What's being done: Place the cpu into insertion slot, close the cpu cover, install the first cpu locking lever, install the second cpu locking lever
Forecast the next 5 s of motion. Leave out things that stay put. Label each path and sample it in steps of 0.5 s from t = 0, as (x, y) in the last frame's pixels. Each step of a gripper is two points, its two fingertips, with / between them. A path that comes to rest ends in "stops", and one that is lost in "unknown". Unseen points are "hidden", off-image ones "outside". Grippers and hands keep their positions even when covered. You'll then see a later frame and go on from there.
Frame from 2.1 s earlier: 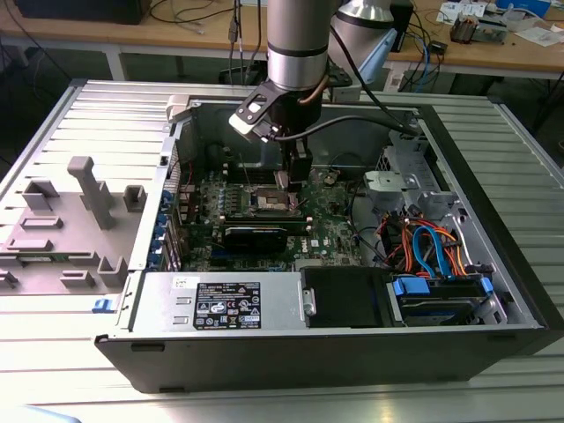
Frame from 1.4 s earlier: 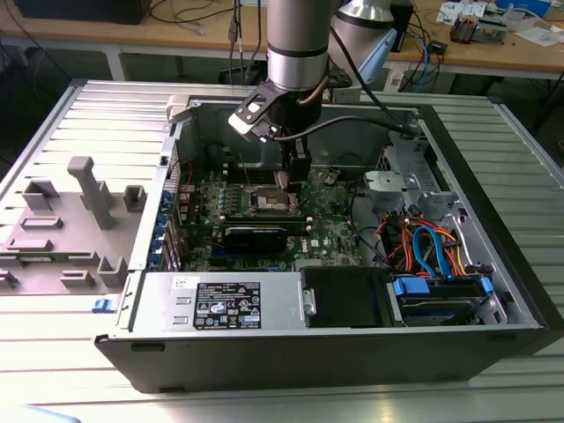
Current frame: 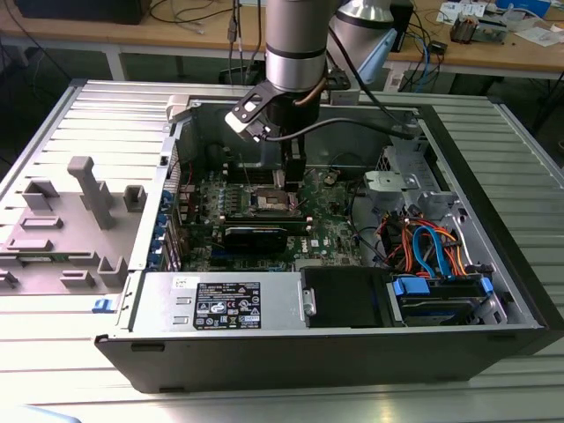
silver CPU chip: (287, 180) (284, 180) (281, 180) (279, 181) (276, 183) (276, 186) (275, 189) (275, 190) (274, 194) (272, 197) (272, 198)
gripper: (291, 190)/(288, 172) (288, 190)/(286, 172) (284, 190)/(282, 172) (282, 191)/(280, 173) (279, 193)/(277, 176) (278, 196)/(276, 179) (277, 199)/(275, 182) (276, 201)/(274, 184) (275, 204)/(274, 187) (274, 208)/(272, 190) (273, 210)/(272, 193)

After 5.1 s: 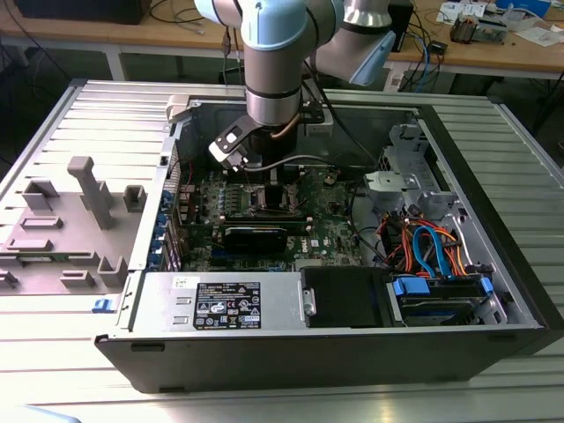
gripper: (273, 210)/(272, 193) (273, 210)/(272, 193) (273, 211)/(272, 191) (273, 210)/(272, 190) (273, 210)/(272, 190) (273, 208)/(272, 188) (273, 209)/(272, 189) (273, 208)/(272, 188) (273, 202)/(272, 182) (273, 201)/(273, 189) (273, 196)/(273, 195)

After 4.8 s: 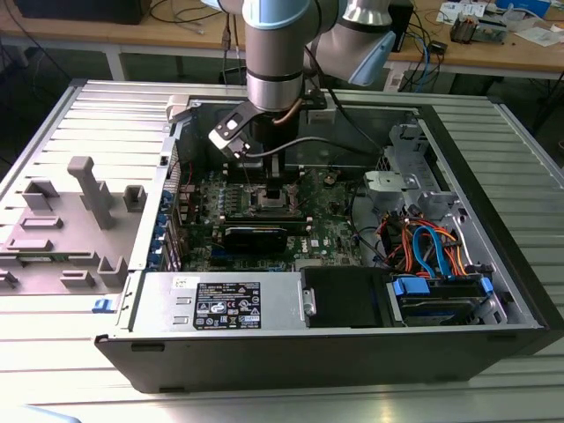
gripper: (273, 198)/(273, 193) (274, 195)/(273, 195) (274, 191)/(274, 190) (274, 185)/(274, 184) (275, 178)/(275, 178) (275, 171)/(275, 171) (275, 170)/(275, 170) (276, 170)/(276, 170) (278, 171)/(278, 170) (282, 171)/(282, 171) (288, 171)/(288, 171)

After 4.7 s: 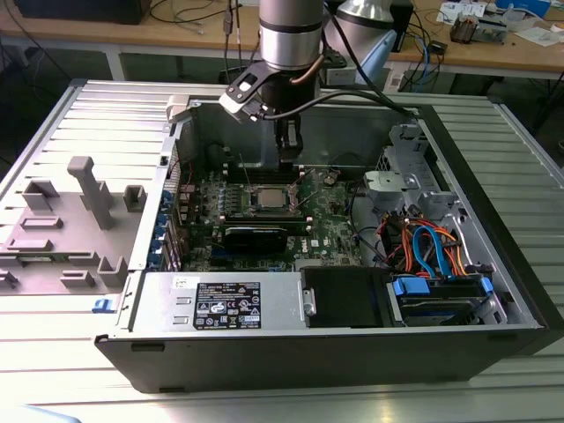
gripper: (285, 171)/(285, 171) (291, 171)/(291, 171) (298, 171)/(298, 171) (310, 172)/(310, 172) (318, 173)/(318, 172) (324, 173)/(324, 173) (330, 174)/(330, 174) stops

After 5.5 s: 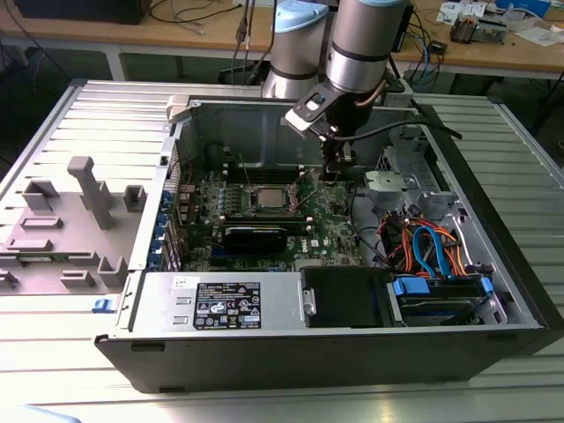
gripper: (327, 179)/(327, 179) (325, 179)/(325, 179) (323, 179)/(323, 179) (321, 179)/(321, 179) (320, 180)/(320, 179) (319, 180)/(319, 180) (317, 180)/(317, 180) (315, 180)/(315, 180) stops

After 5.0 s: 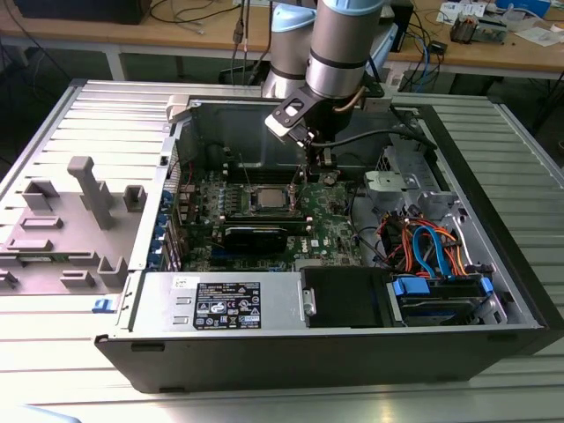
metal CPU socket cover: (298, 185) (298, 185) (298, 185) (295, 184) (286, 189) (273, 197) stops
gripper: (311, 181)/(311, 180) (311, 181)/(310, 180) (310, 181)/(310, 180) (307, 181)/(307, 180) (302, 181)/(301, 180) (298, 181)/(298, 181) (289, 182)/(289, 182) (285, 183)/(285, 183) (279, 184)/(279, 184) (276, 186)/(276, 185) (274, 187)/(274, 186)

